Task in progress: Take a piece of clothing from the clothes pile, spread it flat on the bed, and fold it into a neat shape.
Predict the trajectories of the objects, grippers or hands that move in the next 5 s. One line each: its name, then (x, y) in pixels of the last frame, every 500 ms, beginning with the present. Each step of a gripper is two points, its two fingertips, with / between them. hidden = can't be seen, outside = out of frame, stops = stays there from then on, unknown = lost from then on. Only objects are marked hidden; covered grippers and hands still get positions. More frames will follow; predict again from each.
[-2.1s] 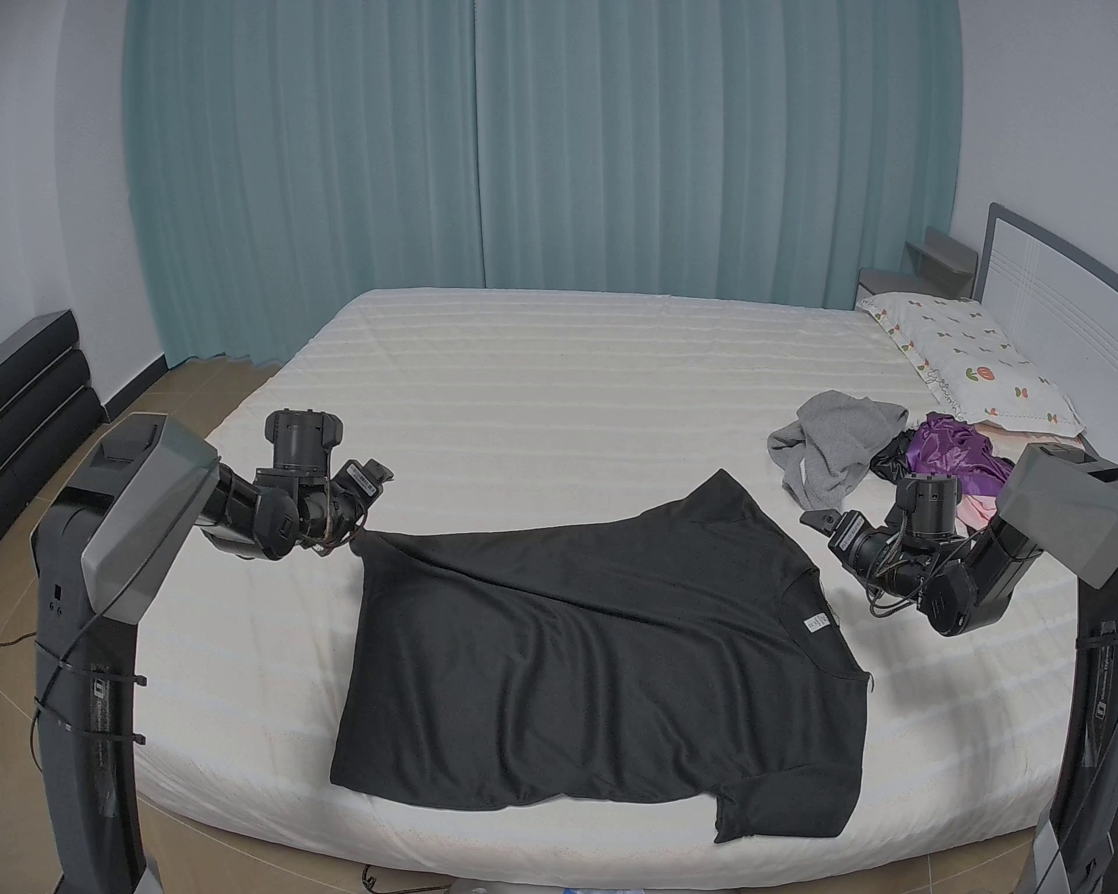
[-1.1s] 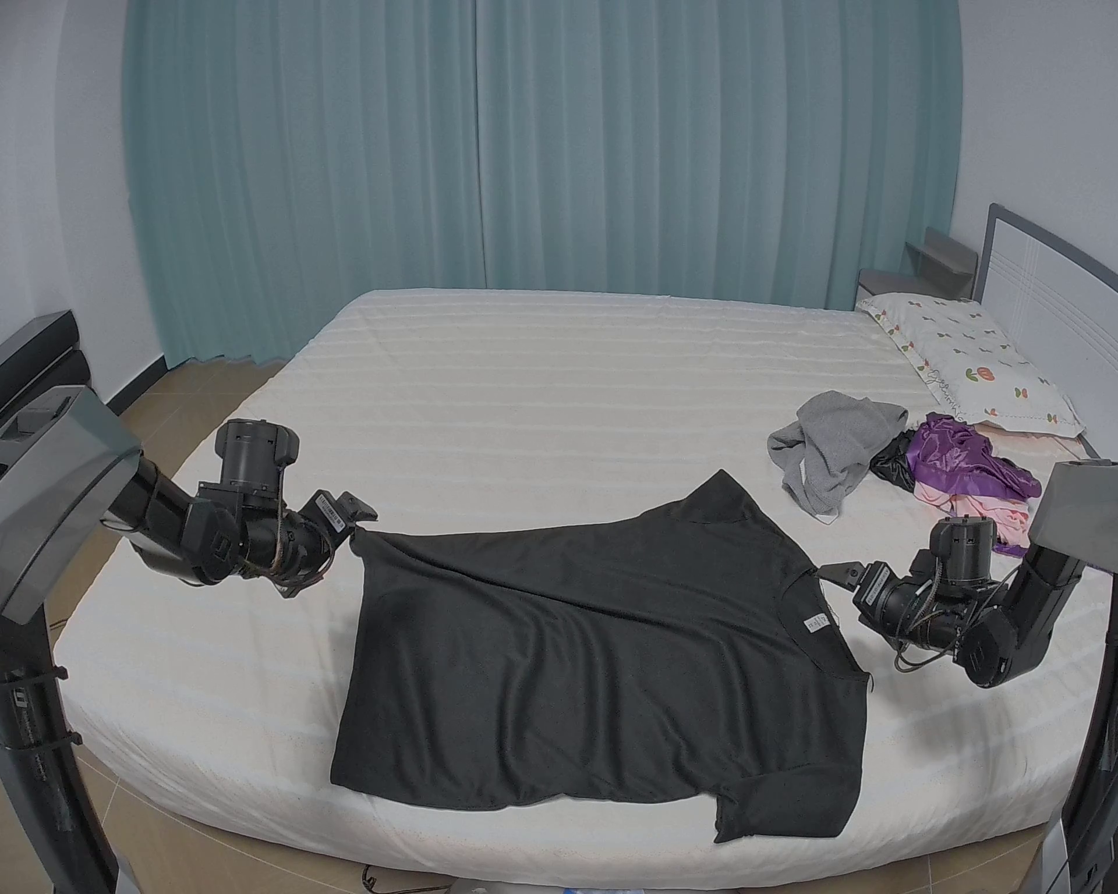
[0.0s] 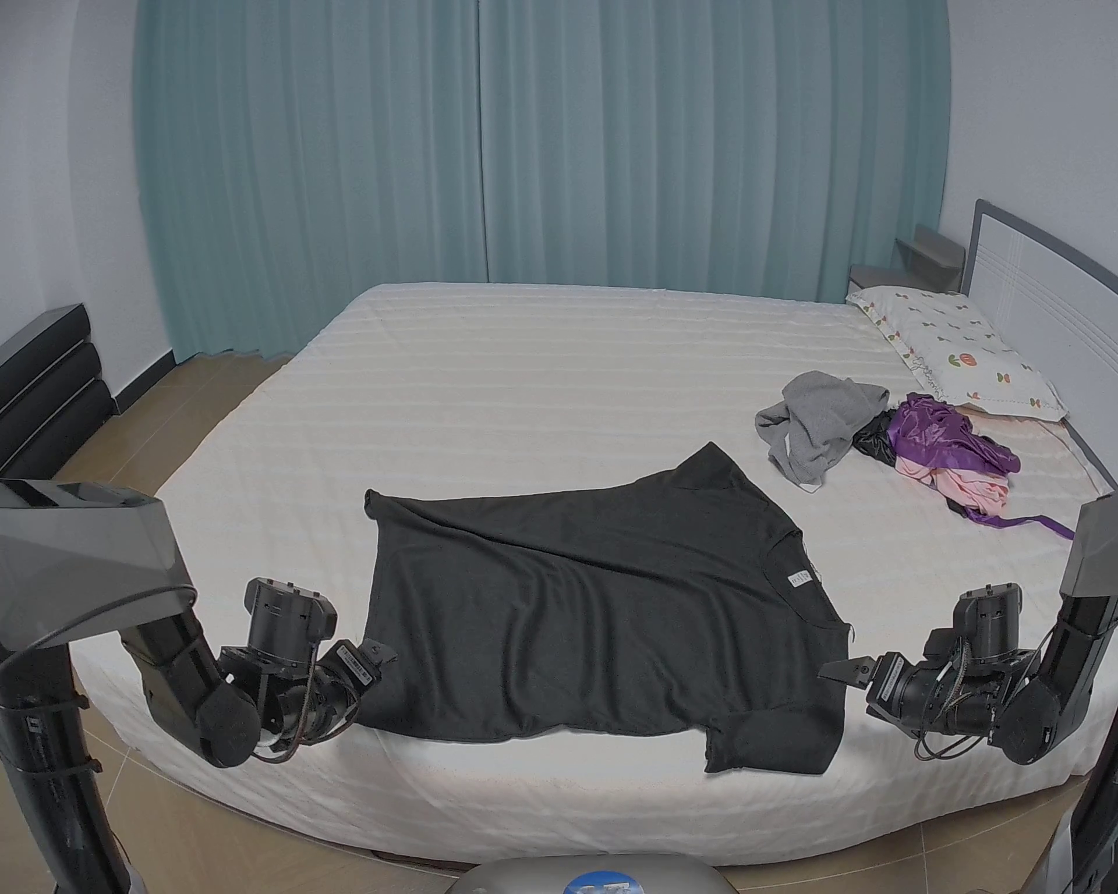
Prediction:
black T-shirt: (606, 613) (606, 604) (604, 604) (601, 602) (598, 603) (595, 611) (590, 624) (591, 629) stops
robot's left gripper: (335, 711)/(389, 657) (348, 705)/(409, 664) (344, 700)/(348, 697) (324, 701)/(328, 699) (317, 700)/(321, 697) (298, 703)/(303, 701) (280, 713)/(284, 712) (297, 726)/(302, 724) stops
robot's right gripper: (823, 672)/(869, 708) (815, 686)/(862, 721) (809, 693)/(857, 727) (784, 704)/(836, 733) (804, 723)/(809, 725) (830, 761)/(833, 762) (829, 782)/(832, 782) (815, 778)/(820, 779) (790, 719)/(844, 733) (822, 717)/(826, 719) (844, 734)/(847, 735)

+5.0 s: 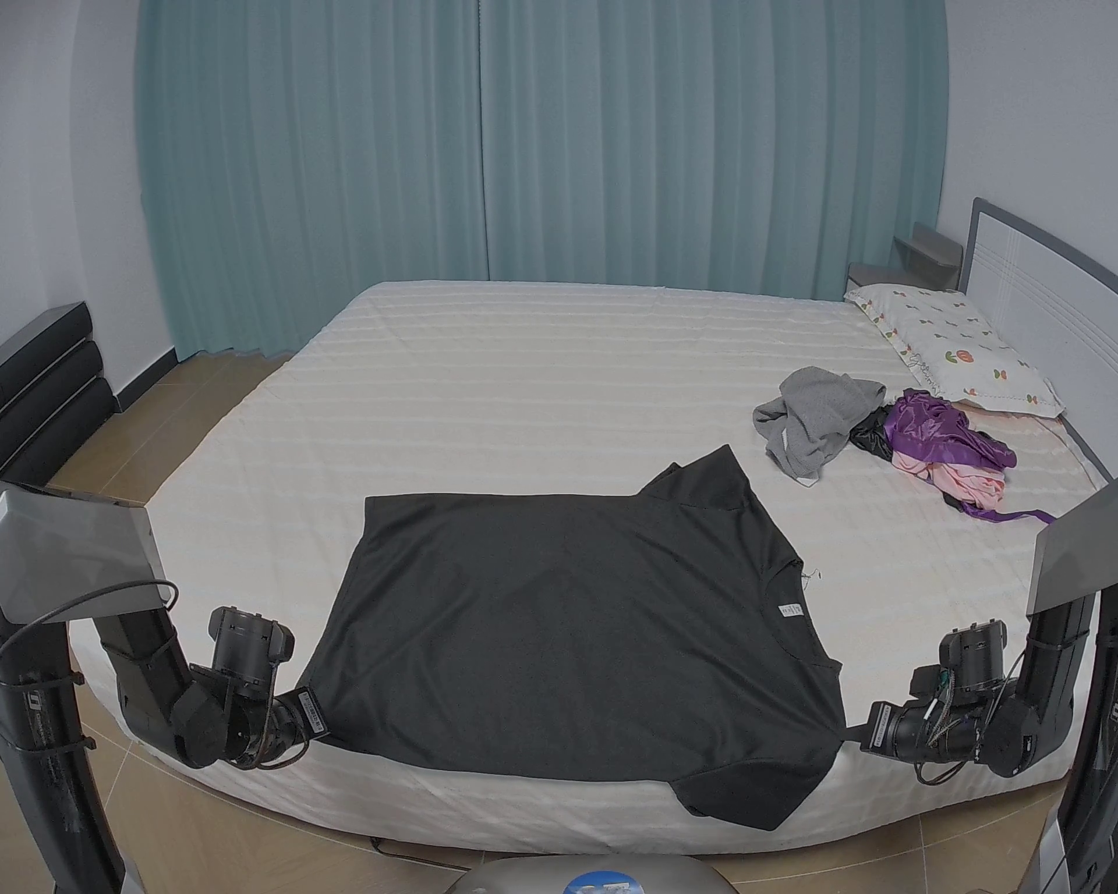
black T-shirt: (592, 634) (592, 634) (592, 634) (596, 634) (604, 647) (612, 668) (613, 688) (613, 688) (639, 691) (639, 691) (628, 693)
robot's left gripper: (299, 725)/(303, 723) (292, 726)/(314, 718) (281, 692)/(341, 652) (276, 670)/(327, 619) (278, 666)/(328, 614) (283, 666)/(331, 613) (285, 668)/(332, 613) (286, 670)/(332, 616) (295, 658)/(343, 603) (322, 649)/(368, 590) (332, 654)/(380, 597)
robot's right gripper: (844, 734)/(847, 735) (837, 725)/(853, 729) (813, 675)/(859, 706) (816, 666)/(858, 704) (820, 658)/(860, 698) stops

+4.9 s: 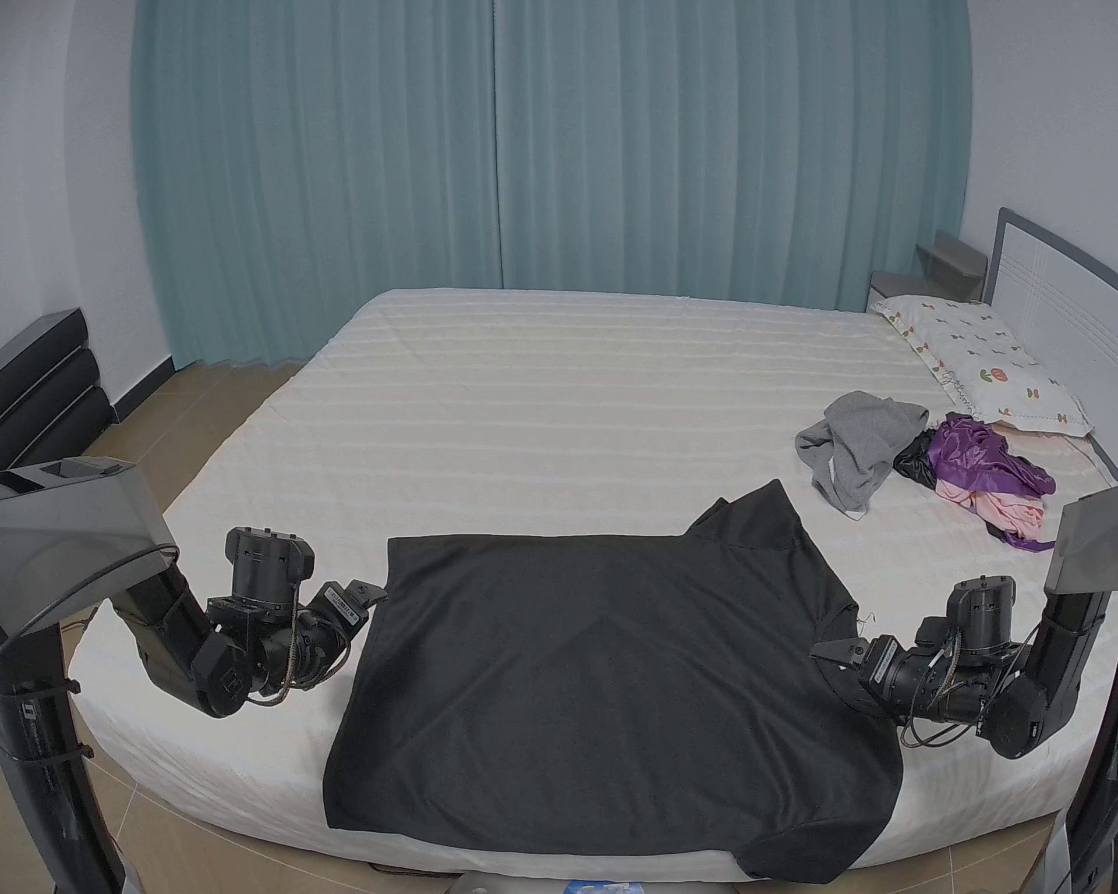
black T-shirt: (631, 691) (617, 698) (617, 698) (617, 698) (615, 696) (613, 692) (613, 691) (616, 686) (617, 677) (617, 667) (617, 663)
robot's left gripper: (331, 654)/(378, 596) (347, 637)/(396, 580) (345, 554)/(391, 505) (365, 558)/(409, 518) (384, 529)/(387, 526) (376, 506)/(379, 504) (379, 504)/(382, 501) (380, 501)/(383, 498) (371, 487)/(374, 484) (372, 492)/(375, 489) (381, 516)/(385, 512)
robot's right gripper: (816, 652)/(856, 693) (811, 654)/(852, 695) (807, 643)/(847, 684) (794, 614)/(834, 655) (779, 556)/(820, 600) (762, 506)/(808, 542) (761, 512)/(803, 537) (790, 508)/(792, 510) (816, 443)/(818, 445) (808, 448)/(810, 451) (798, 489)/(800, 491)

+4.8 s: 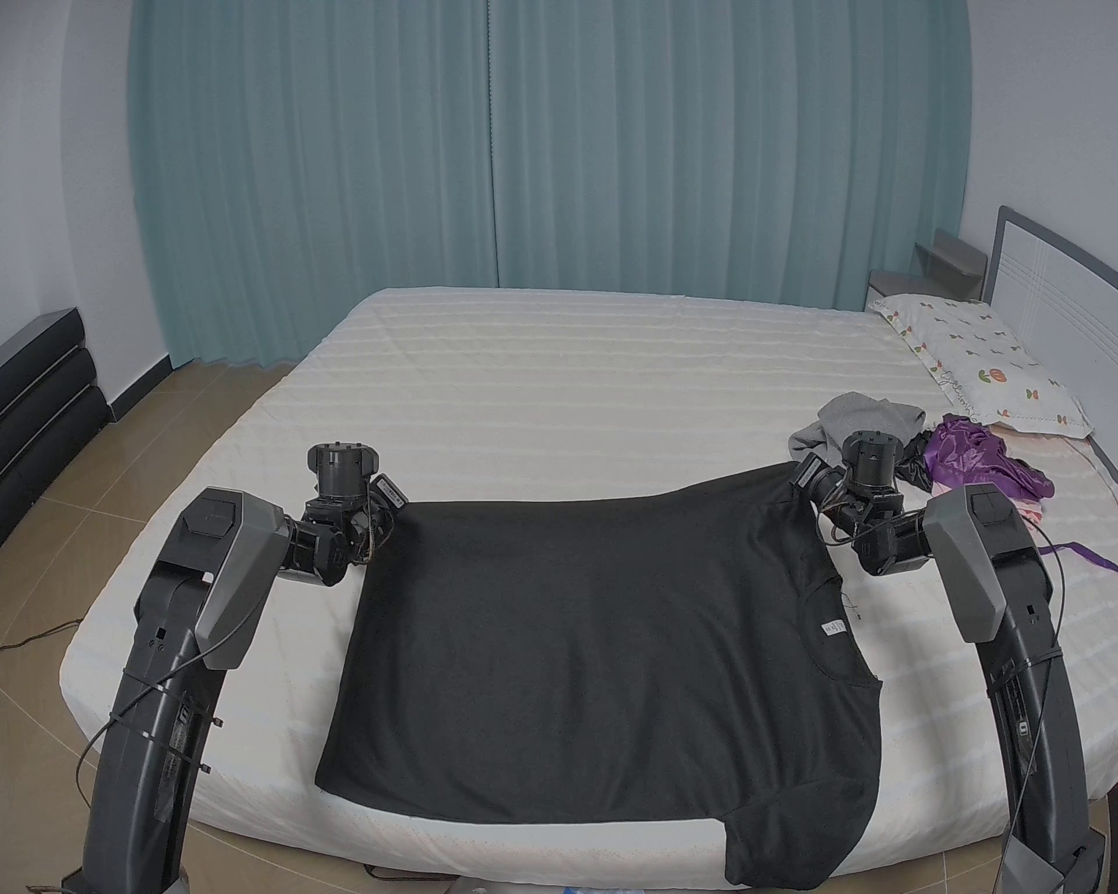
black T-shirt: (617, 662) (617, 666) (617, 670) (617, 672) (617, 660) (618, 640) stops
robot's left gripper: (379, 505)/(382, 502) (363, 535)/(404, 496) (337, 526)/(380, 480) (306, 584)/(353, 533) (290, 667)/(334, 610) (299, 701)/(343, 646) (309, 726)/(367, 689) (313, 740)/(379, 715) (347, 733)/(354, 731) (336, 733)/(340, 732) (326, 731)/(329, 729)
robot's right gripper: (803, 471)/(806, 473) (783, 478)/(815, 505) (796, 488)/(837, 525) (817, 541)/(858, 585) (832, 630)/(872, 674) (828, 660)/(867, 704) (824, 667)/(864, 711) (822, 670)/(862, 713) (820, 672)/(861, 715) (819, 680)/(862, 719) (828, 692)/(877, 724)

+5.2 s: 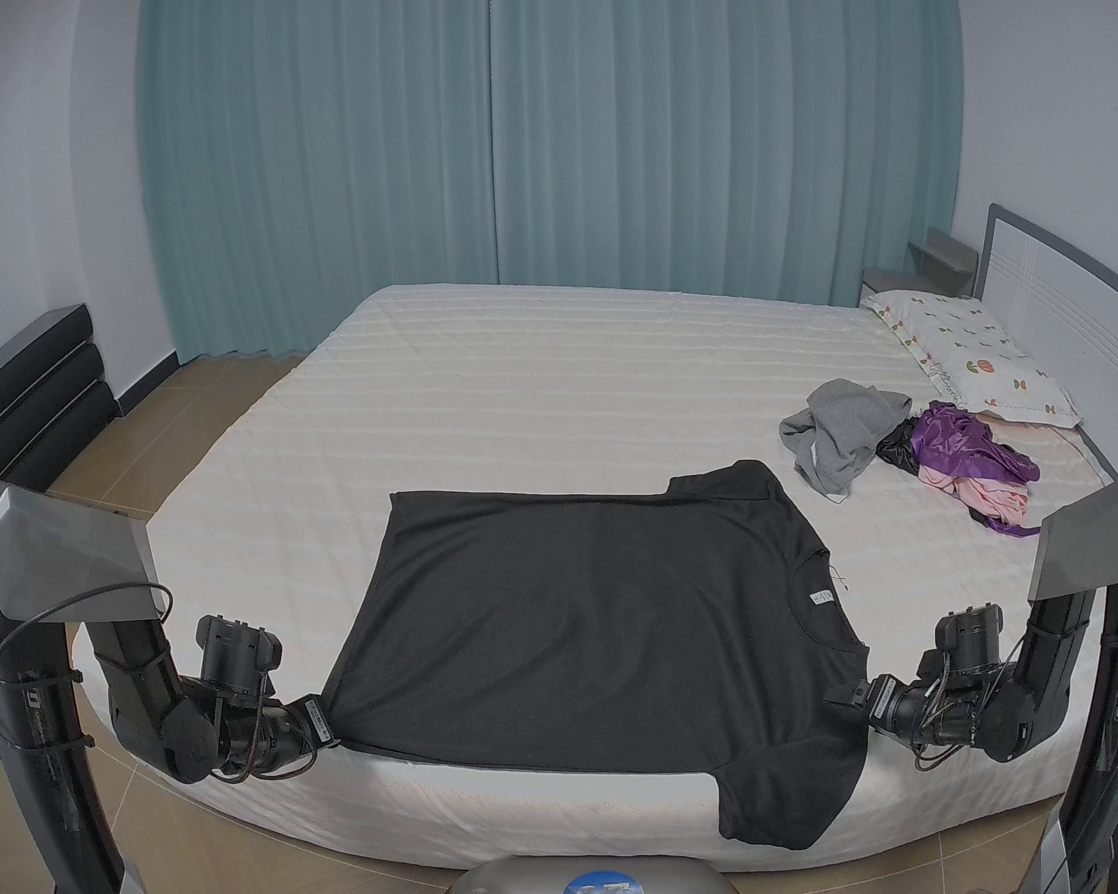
black T-shirt: (617, 634) (617, 634) (614, 629) (613, 629) (613, 629) (613, 629) (614, 629) (615, 629) (616, 633) (616, 643) (615, 657)
robot's left gripper: (323, 734)/(327, 733) (323, 736)/(327, 735) (325, 736)/(328, 735) (325, 737)/(328, 735) (325, 736)/(329, 735) (325, 736)/(329, 734) (325, 736)/(329, 735) (324, 735)/(328, 733) (317, 731)/(320, 730) (309, 752)/(313, 751) (302, 779)/(306, 778)
robot's right gripper: (829, 697)/(878, 727) (843, 707)/(854, 713) (847, 657)/(850, 659) (818, 636)/(861, 667) (817, 703)/(863, 721) (803, 743)/(851, 754) (822, 747)/(832, 749) (846, 742)/(848, 743) (853, 763)/(856, 764) (872, 789)/(874, 789) (880, 802)/(883, 802)

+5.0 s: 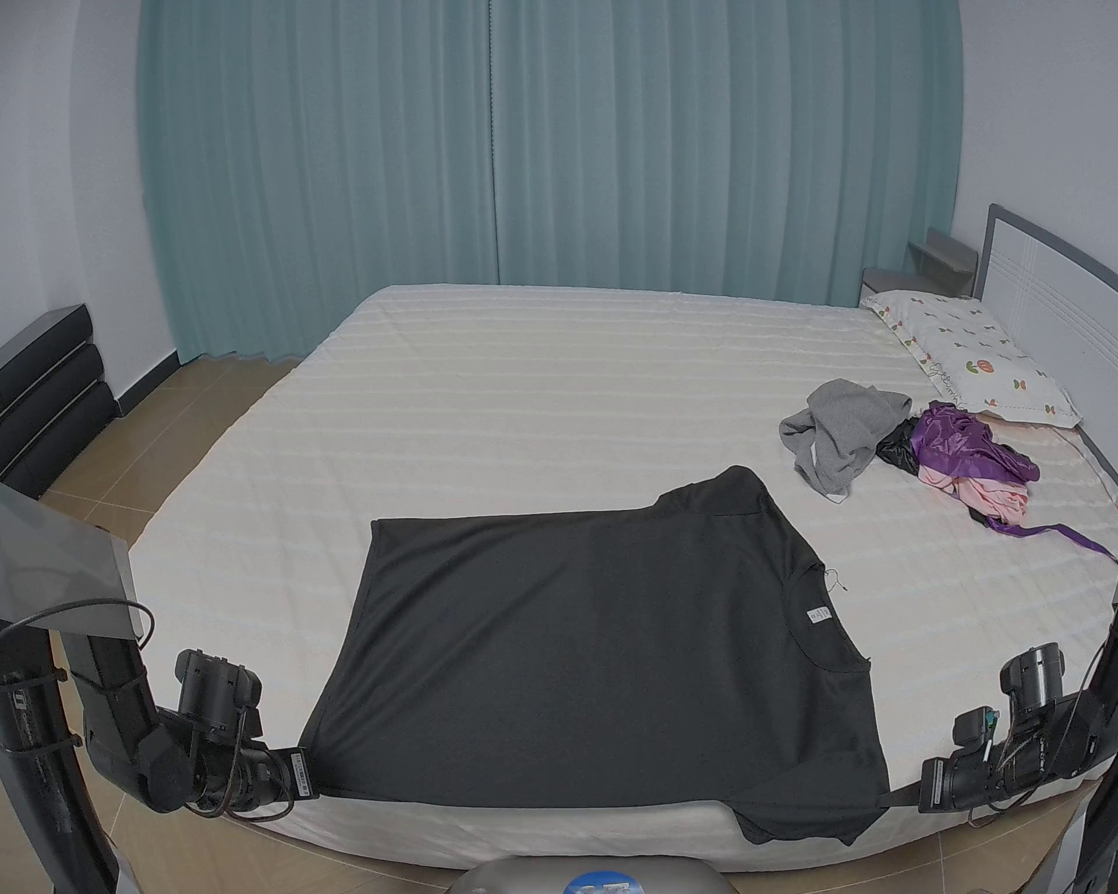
black T-shirt: (615, 657) (615, 672) (615, 679) (613, 661) (611, 650) (611, 648) (611, 642) stops
robot's left gripper: (302, 779)/(306, 778) (295, 798)/(299, 798) (290, 804)/(295, 805) (293, 725)/(297, 724) (284, 705)/(288, 704) (279, 697)/(283, 696) (291, 673)/(295, 671) (302, 667)/(306, 666) (296, 677)/(300, 675) (289, 686)/(293, 684) (303, 664)/(307, 663)
robot's right gripper: (880, 802)/(883, 802) (889, 820)/(891, 820) (896, 819)/(898, 818) (901, 750)/(903, 750) (903, 724)/(905, 724) (906, 722)/(908, 722) (888, 690)/(890, 691) (874, 652)/(876, 653) (891, 645)/(893, 647) (901, 662)/(904, 663) (888, 649)/(890, 650)

